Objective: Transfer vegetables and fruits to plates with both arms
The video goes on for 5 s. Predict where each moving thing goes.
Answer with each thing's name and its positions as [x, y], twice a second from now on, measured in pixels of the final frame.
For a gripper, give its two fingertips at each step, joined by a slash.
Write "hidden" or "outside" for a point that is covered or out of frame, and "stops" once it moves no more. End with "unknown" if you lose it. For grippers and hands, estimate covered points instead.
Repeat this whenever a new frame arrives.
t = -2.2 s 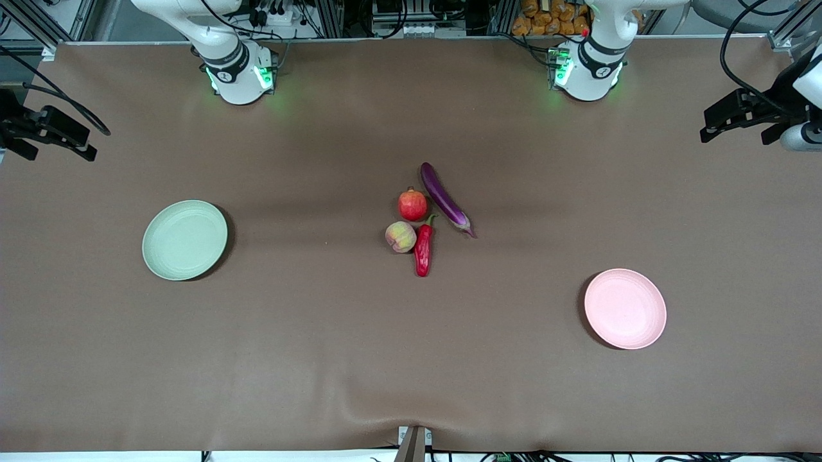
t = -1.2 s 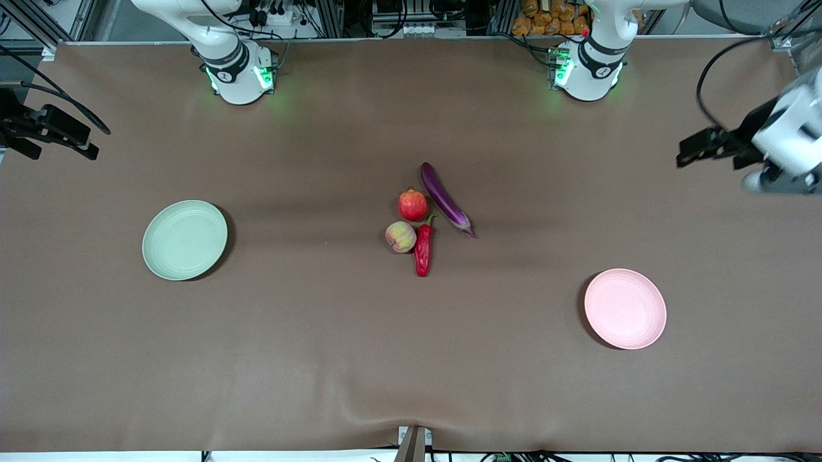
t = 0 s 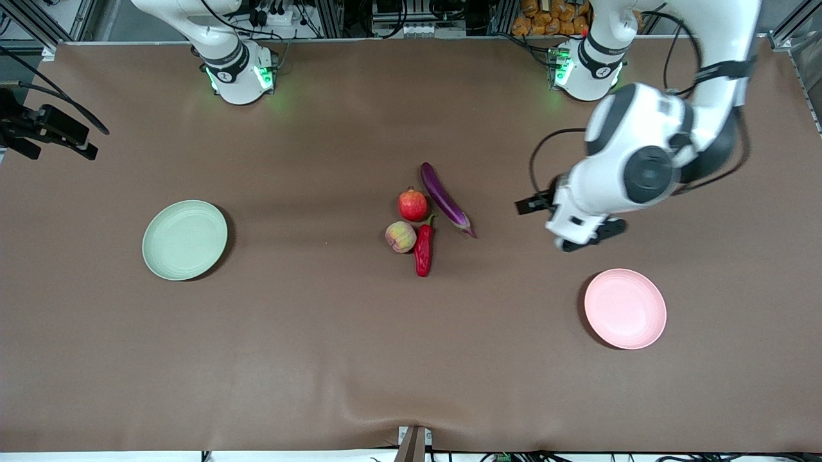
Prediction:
purple eggplant: [446, 199] [446, 199] [446, 199] [447, 199] [452, 199] [471, 203] [514, 216] [582, 242] [644, 260] [650, 282] [653, 293]
robot's left gripper: [524, 206]/[561, 192] [466, 204]/[498, 189] [445, 215]/[471, 198] [441, 213]/[466, 197] [448, 211]/[458, 204] [468, 215]/[479, 208] [510, 234]/[523, 225] [580, 259]/[594, 252] [637, 273]/[652, 270] [650, 290]/[665, 290] [642, 304]/[657, 305]
robot's right gripper: [41, 154]/[94, 155] [41, 155]/[94, 155] [41, 155]/[93, 155] [41, 155]/[93, 155] [40, 155]/[92, 155] [39, 155]/[90, 155] [34, 154]/[85, 155] [34, 154]/[85, 155] [42, 159]/[93, 160] [105, 190]/[151, 188] [234, 228]/[275, 230]

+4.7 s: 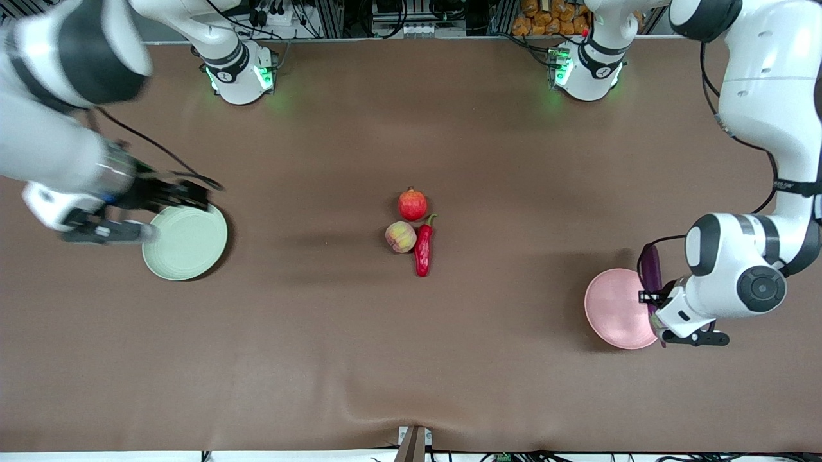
yellow-pink peach: [401, 237] [401, 237] [401, 237] [401, 237] [401, 237] [401, 237] [401, 237] [401, 237] [399, 238] [347, 253] [238, 249]
robot's left gripper: [646, 300]/[660, 300] [643, 304]/[658, 305] [630, 311]/[668, 314] [635, 320]/[675, 324] [630, 319]/[672, 317] [584, 318]/[621, 307] [530, 309]/[567, 299] [531, 312]/[567, 301] [531, 313]/[567, 302] [506, 308]/[542, 299] [429, 267]/[463, 261]
robot's right gripper: [159, 207]/[204, 206] [276, 241]/[314, 246] [357, 240]/[392, 247] [380, 230]/[414, 235] [378, 235]/[411, 241] [386, 239]/[408, 243] [381, 235]/[412, 241] [384, 231]/[416, 237] [382, 232]/[411, 237] [339, 244]/[370, 250] [221, 251]/[254, 254]

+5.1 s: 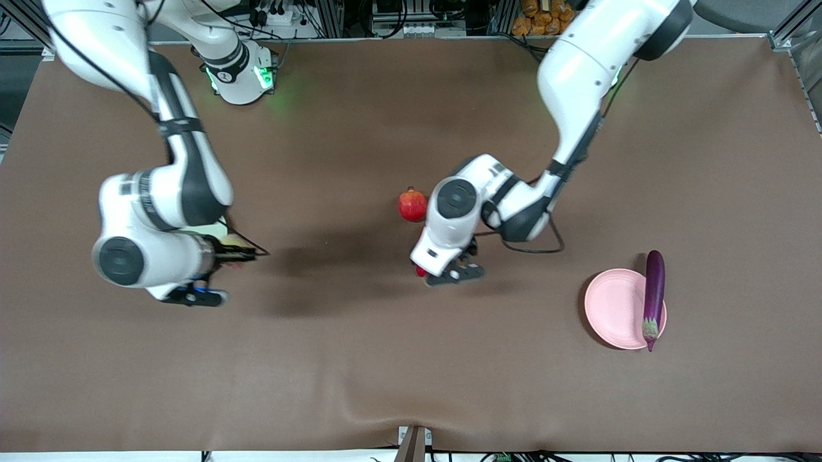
yellow-pink peach: [226, 248] [195, 237] [175, 239] [177, 244] hidden [168, 241] [168, 241] [168, 241] [168, 241] [168, 241] hidden
red chili pepper: [424, 248] [424, 248] [436, 244] [476, 275] [594, 312] [614, 307] stops
red pomegranate: [412, 204] hidden hidden [412, 204] [412, 204] [412, 204] [412, 204] [412, 204] [394, 214] [342, 225] [231, 237]
robot's left gripper: [423, 262]/[458, 256] [413, 245]/[443, 240] [426, 238]/[436, 236] [468, 269]/[468, 269] [585, 310]/[585, 310] [609, 302]/[609, 302] [612, 300]/[624, 299] [603, 304]/[639, 299] [618, 303]/[660, 295] [665, 261]/[714, 257] [692, 207]/[746, 207]
robot's right gripper: [213, 248]/[246, 251] [178, 235]/[208, 233] [159, 237]/[187, 236] [158, 242]/[190, 239] [202, 243]/[237, 246] [318, 218]/[351, 228] [392, 199]/[425, 205] [395, 197]/[427, 201] [392, 207]/[419, 211] [335, 217]/[364, 223] [209, 233]/[239, 236]

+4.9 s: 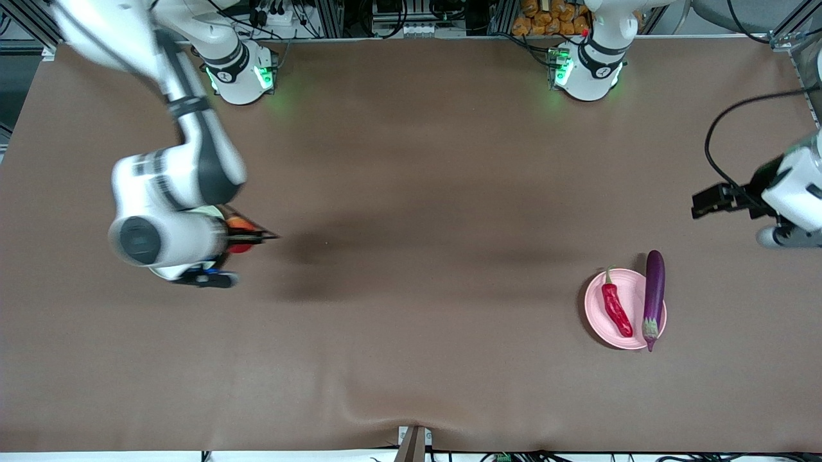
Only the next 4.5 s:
red pomegranate: [238, 236] [202, 239] [186, 239] [202, 242] [207, 239] stops
robot's left gripper: [696, 216]/[748, 215] [677, 176]/[731, 177] [685, 173]/[737, 172] [691, 164]/[745, 165] [683, 164]/[737, 167] [684, 164]/[738, 167] [685, 164]/[739, 166] [693, 166]/[748, 166] stops
robot's right gripper: [225, 232]/[256, 235] [189, 237]/[216, 239] [175, 237]/[201, 239] [178, 238]/[209, 240] [111, 236]/[151, 234] [57, 183]/[107, 182] [60, 134]/[115, 137] [74, 135]/[126, 137] [70, 141]/[123, 142] [69, 144]/[123, 145]

